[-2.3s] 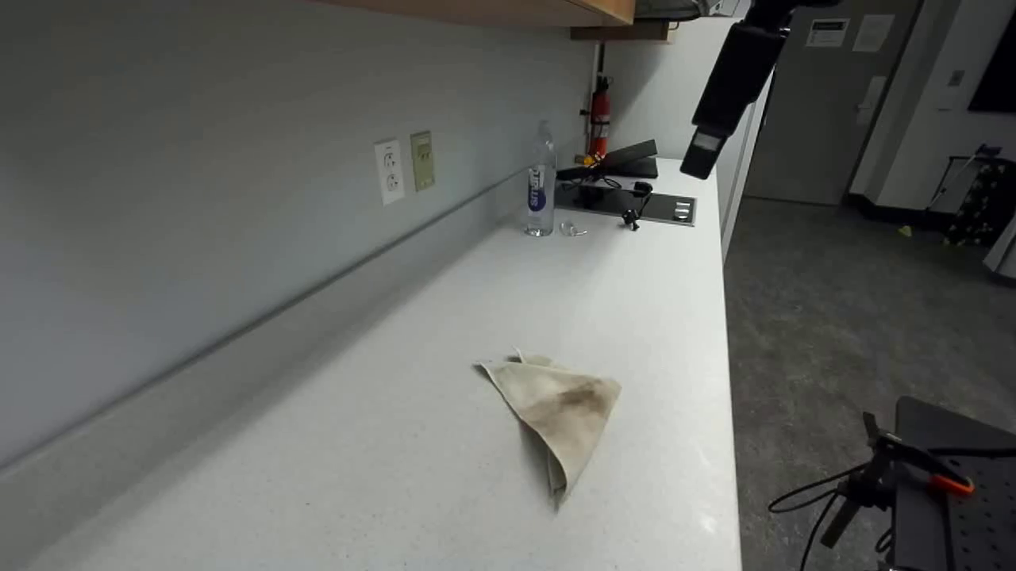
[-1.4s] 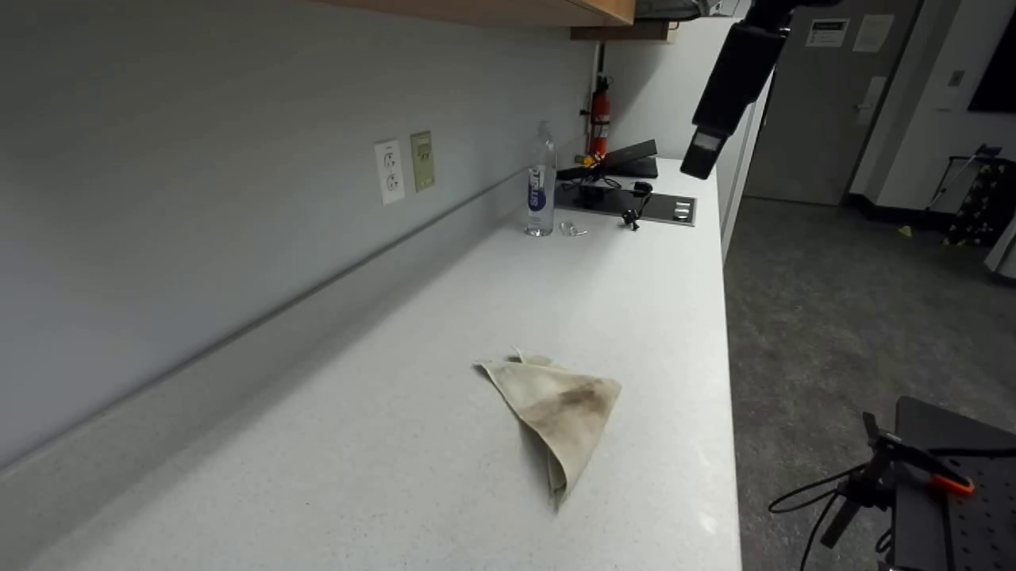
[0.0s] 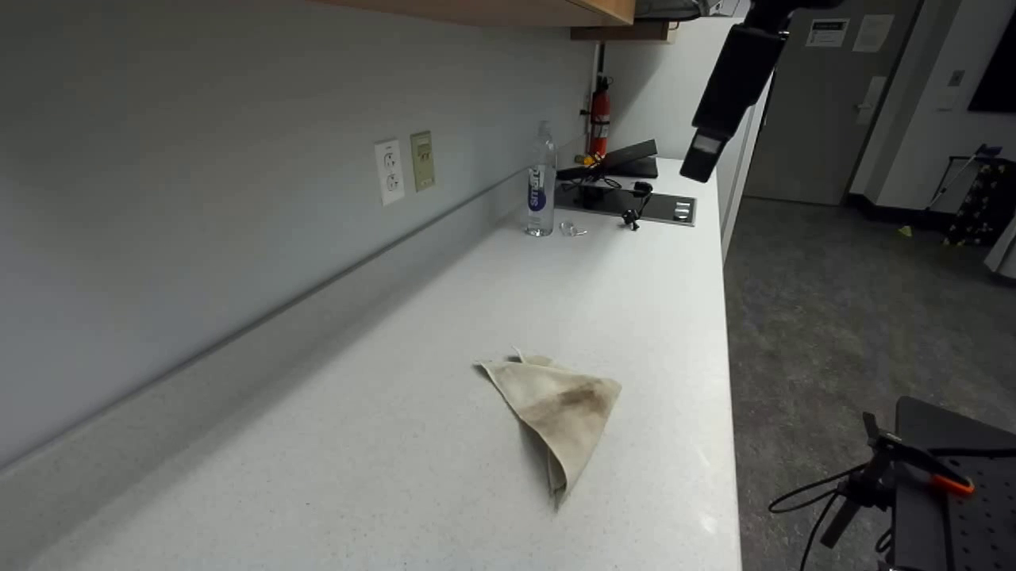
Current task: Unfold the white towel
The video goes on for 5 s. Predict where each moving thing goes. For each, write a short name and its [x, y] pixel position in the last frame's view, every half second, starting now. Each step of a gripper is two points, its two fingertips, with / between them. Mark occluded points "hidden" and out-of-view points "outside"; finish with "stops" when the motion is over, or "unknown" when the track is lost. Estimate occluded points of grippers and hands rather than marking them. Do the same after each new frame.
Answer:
gripper: [716, 134]/[693, 171] [715, 138]/[692, 175] [718, 251]/[697, 293] [714, 269]/[694, 311] [704, 277]/[683, 319] [625, 291]/[604, 335] [574, 315]/[550, 360] [579, 318]/[556, 363] [557, 325]/[530, 370] [528, 329]/[495, 369] [509, 353]/[476, 388]

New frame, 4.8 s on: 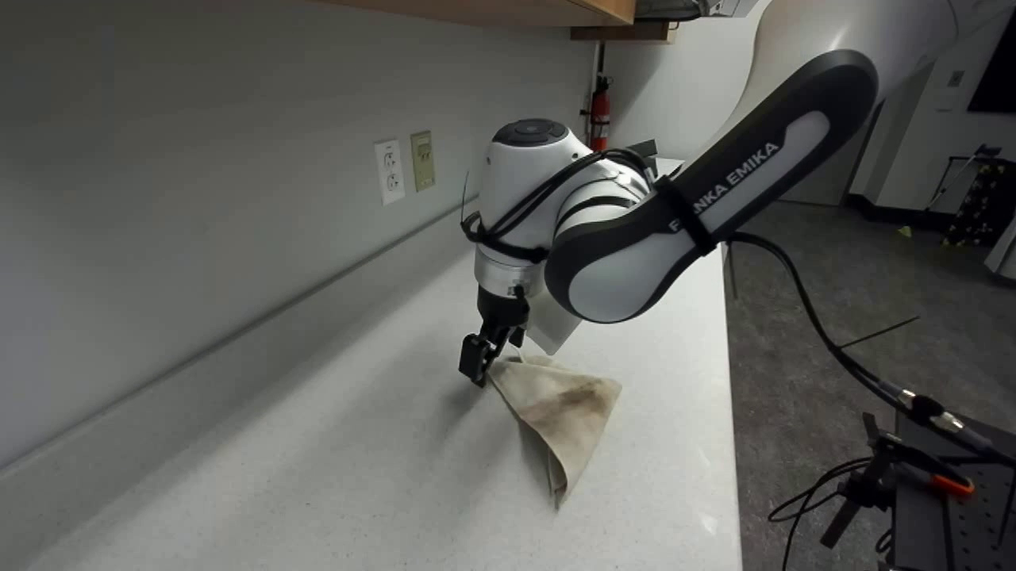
stained white towel: [559, 412] [559, 413] [560, 414] [563, 410] [565, 406] [569, 404] [594, 425] [607, 431] stops
gripper: [515, 343]/[481, 380] [506, 362]/[479, 393] [494, 374]/[486, 384] [484, 373]/[483, 374] [496, 307]/[495, 308] [576, 310]/[575, 312] [650, 360]/[649, 362] [689, 364]/[684, 385] [685, 344]/[674, 398] [630, 350]/[619, 411] [604, 377]/[579, 434]

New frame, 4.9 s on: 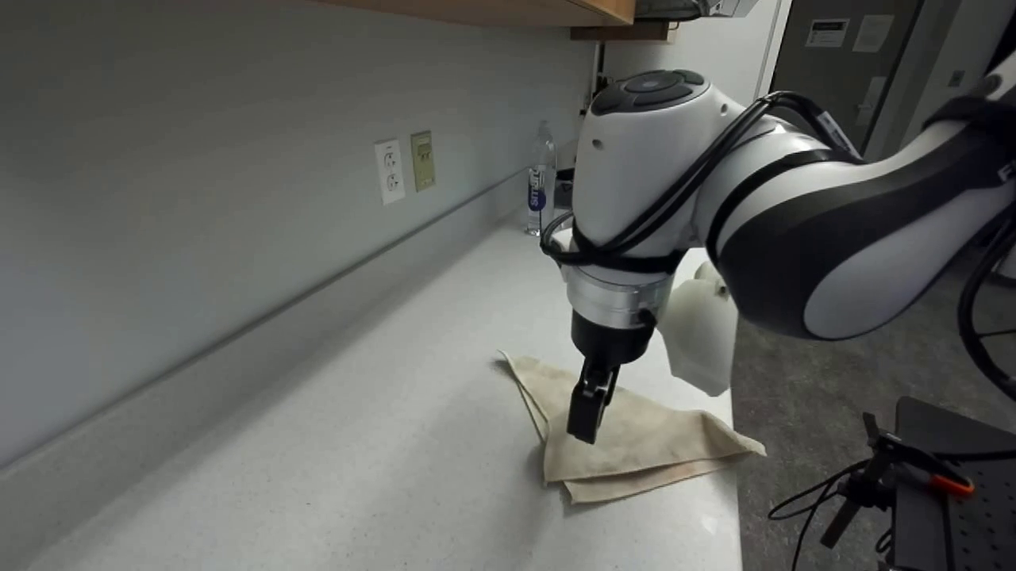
stained white towel: [613, 431] [613, 431] [613, 431] [613, 431] [615, 430] [618, 428] [620, 421] [615, 406] stops
gripper: [607, 375]/[585, 433] [589, 378]/[548, 423] [581, 401]/[537, 441] [564, 411]/[545, 426] [553, 413]/[551, 414] [584, 397]/[583, 399] [601, 340]/[601, 342] [601, 305]/[601, 306] [610, 279]/[608, 297] [617, 272]/[608, 320] [619, 304]/[602, 338]

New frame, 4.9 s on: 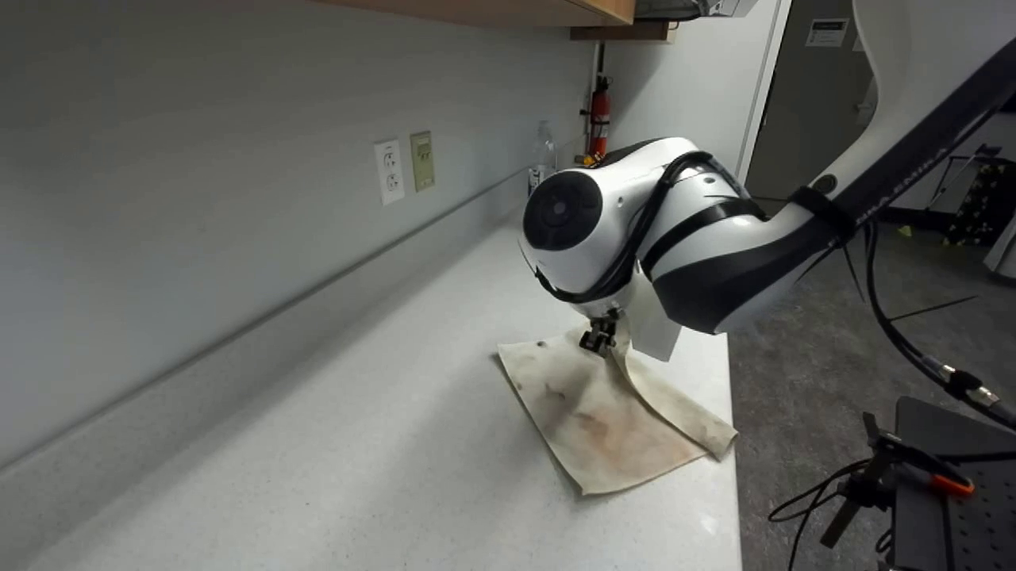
gripper: [625, 297]/[608, 339] [614, 325]/[604, 337] [635, 333]/[609, 354] [673, 352]/[623, 387] [675, 350]/[623, 377] [669, 338]/[622, 360] [660, 352]/[642, 361] [662, 351]/[639, 362] [665, 351]/[614, 369] [654, 363]/[620, 374] [658, 361]/[618, 373]

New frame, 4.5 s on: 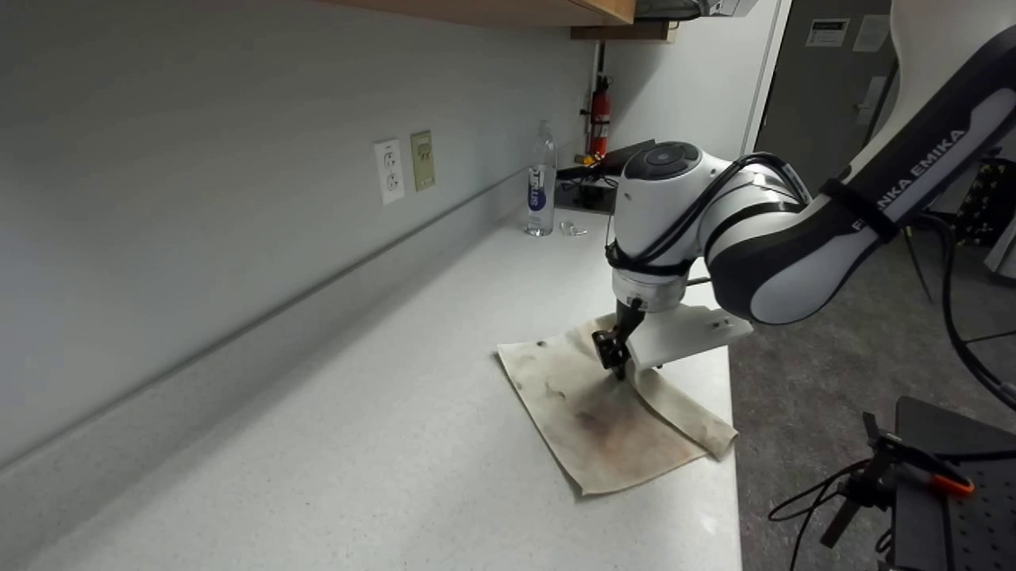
stained white towel: [611, 406] [611, 406] [611, 406] [611, 406] [611, 405] [613, 403] [622, 404] [630, 404] stops
gripper: [656, 363]/[620, 374] [657, 361]/[619, 373] [665, 358]/[615, 374] [663, 357]/[619, 371] [652, 368]/[639, 372] [654, 367]/[653, 368] [678, 356]/[676, 357] [705, 356]/[682, 379] [731, 328]/[700, 373] [754, 291]/[727, 341] [727, 294]/[699, 343]

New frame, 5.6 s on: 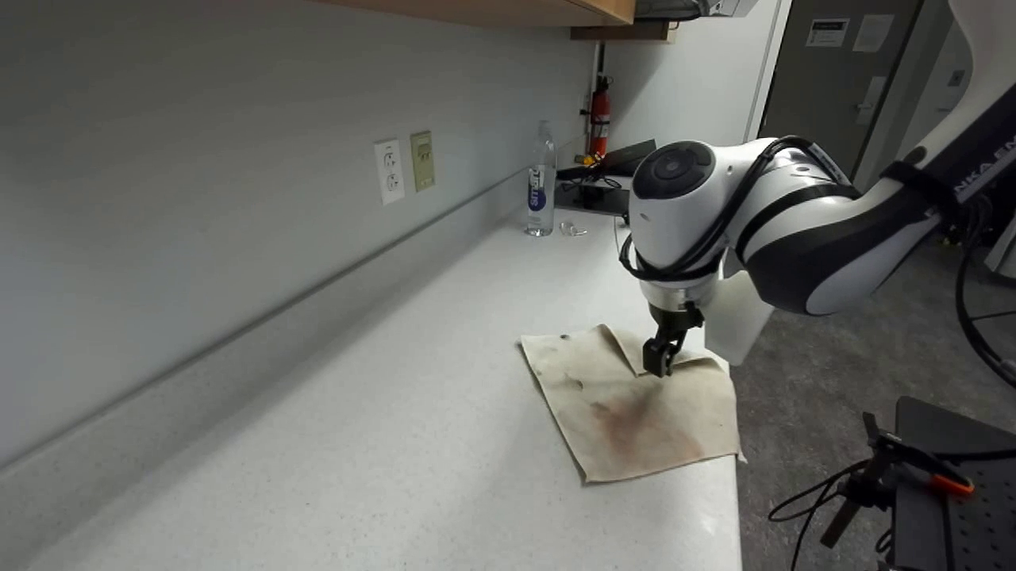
gripper: [693, 324]/[665, 368] [706, 329]/[683, 375] [714, 319]/[693, 367] [713, 319]/[692, 366] [713, 319]/[692, 366] [713, 319]/[692, 367] [695, 325]/[675, 373] [680, 316]/[659, 362] [677, 308]/[656, 354] [669, 291]/[648, 335] [673, 273]/[647, 313]

